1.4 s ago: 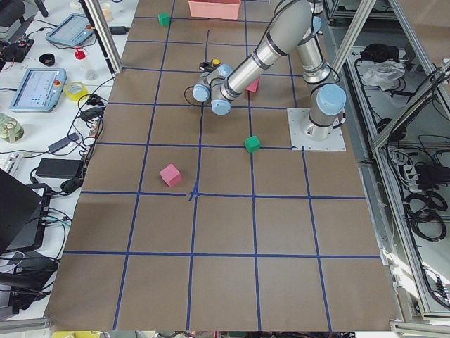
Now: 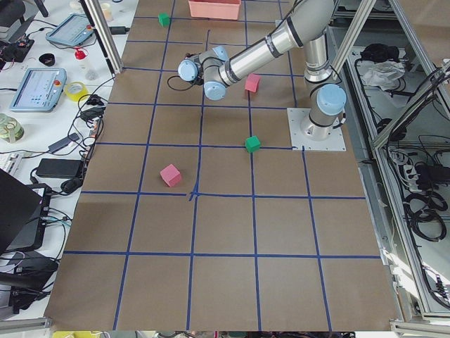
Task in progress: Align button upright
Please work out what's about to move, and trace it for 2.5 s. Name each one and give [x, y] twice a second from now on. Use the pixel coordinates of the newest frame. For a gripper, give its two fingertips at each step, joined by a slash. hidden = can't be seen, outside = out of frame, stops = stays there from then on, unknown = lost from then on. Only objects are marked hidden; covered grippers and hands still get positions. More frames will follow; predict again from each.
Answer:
robot's left gripper: [213, 61]/[196, 56] [200, 65]/[184, 55] [199, 80]/[190, 65] [199, 83]/[196, 68] [210, 71]/[207, 56] [213, 61]/[212, 47]

